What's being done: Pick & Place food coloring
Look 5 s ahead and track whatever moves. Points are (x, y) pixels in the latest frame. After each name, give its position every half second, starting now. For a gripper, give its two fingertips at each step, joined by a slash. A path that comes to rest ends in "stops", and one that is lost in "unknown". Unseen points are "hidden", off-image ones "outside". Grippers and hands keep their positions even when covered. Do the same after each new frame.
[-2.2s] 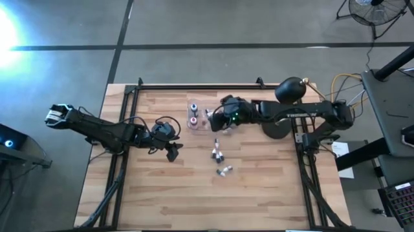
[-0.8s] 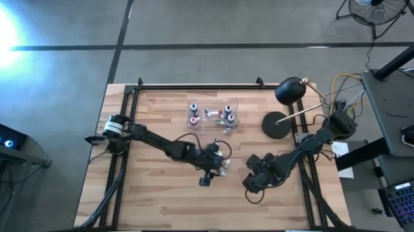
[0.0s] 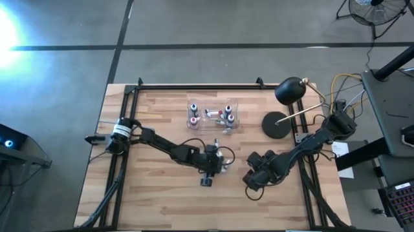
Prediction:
small food coloring bottle: (221, 170) hidden (204, 116) (202, 115) stops
small food coloring bottle: (226, 164) (232, 155) (232, 155) (232, 155) hidden hidden hidden hidden hidden (213, 126) (213, 126)
robot's left gripper: (220, 167)/(220, 171) (217, 129)/(218, 132) (199, 106)/(203, 111) (210, 135)/(212, 142) (206, 142)/(208, 149) (206, 142)/(208, 148) (205, 140)/(208, 147) (202, 142)/(204, 149) (196, 141)/(200, 147) (203, 146)/(203, 153) (195, 150)/(197, 157)
robot's right gripper: (250, 172)/(256, 165) (249, 170)/(255, 164) (247, 168)/(253, 162) (240, 169)/(240, 160) (237, 156)/(234, 148) (236, 160)/(232, 152) (234, 158)/(233, 155) (216, 124)/(217, 121) (211, 124)/(213, 119) (234, 151)/(232, 144) (228, 159)/(224, 152)

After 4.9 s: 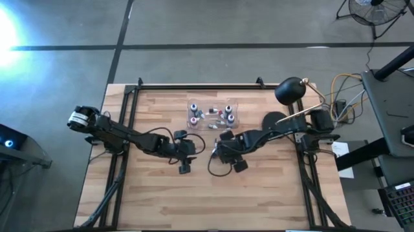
small food coloring bottle: (214, 153) (214, 153) (214, 153) (214, 153) (214, 153) hidden hidden hidden hidden hidden (212, 113)
robot's left gripper: (196, 149)/(197, 156) (195, 150)/(196, 157) (198, 149)/(199, 156) (203, 151)/(205, 158) (211, 151)/(213, 158) (213, 148)/(216, 154) (210, 150)/(213, 155) (212, 152)/(212, 153) (209, 118)/(210, 119) (205, 118)/(209, 125) (194, 133)/(196, 140)
robot's right gripper: (229, 158)/(226, 152) (226, 159)/(223, 154) (221, 151)/(221, 149) (217, 122)/(220, 116) (232, 145)/(233, 135) (239, 142)/(243, 133) (241, 142)/(244, 133) (240, 142)/(244, 133) (240, 142)/(244, 133) (237, 144)/(239, 135) (227, 158)/(225, 149)

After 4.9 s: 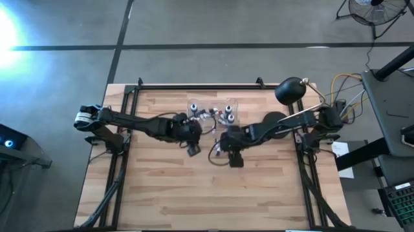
small food coloring bottle: (218, 151) hidden hidden hidden hidden hidden (205, 115) stops
robot's left gripper: (196, 130)/(199, 136) (190, 140)/(193, 147) (191, 141)/(194, 147) (191, 141)/(194, 147) (192, 140)/(195, 147) (195, 140)/(198, 147) (203, 137)/(208, 142) (214, 143)/(219, 146) (219, 143)/(223, 145) (216, 139)/(220, 140) (215, 140)/(219, 140)
robot's right gripper: (227, 155)/(227, 146) (223, 155)/(218, 147) (222, 154)/(217, 148) (224, 152)/(223, 150) (212, 120)/(212, 116) (224, 139)/(223, 130) (245, 143)/(251, 137) (252, 137)/(260, 134) (253, 135)/(261, 132) stops

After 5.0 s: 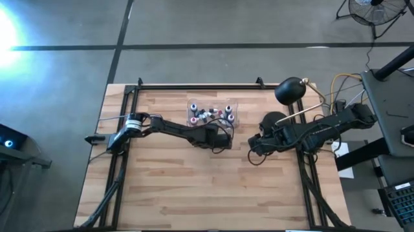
robot's left gripper: (215, 140)/(219, 140) (214, 141)/(218, 141) (215, 143)/(217, 143) (212, 111)/(214, 112) (207, 105)/(213, 108) (199, 109)/(203, 115) (202, 131)/(203, 137) (176, 129)/(175, 135) (169, 135)/(167, 141) (170, 145)/(169, 150) (164, 133)/(163, 138)
robot's right gripper: (256, 135)/(264, 131) (256, 134)/(264, 131) (256, 134)/(263, 131) (256, 134)/(263, 131) (256, 135)/(263, 131) (252, 137)/(258, 132) (253, 154)/(253, 146) (273, 138)/(272, 131) (272, 149)/(269, 139) (264, 156)/(261, 147) (263, 142)/(262, 134)

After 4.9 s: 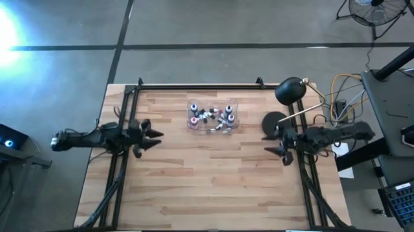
robot's left gripper: (165, 137)/(164, 142) (164, 129)/(163, 134) (164, 129)/(163, 134) (164, 129)/(163, 134) (164, 130)/(164, 135) (164, 130)/(164, 135) (165, 132)/(165, 139) stops
robot's right gripper: (263, 150)/(261, 141) (262, 128)/(263, 121) (262, 129)/(263, 121) (261, 136)/(261, 128) stops

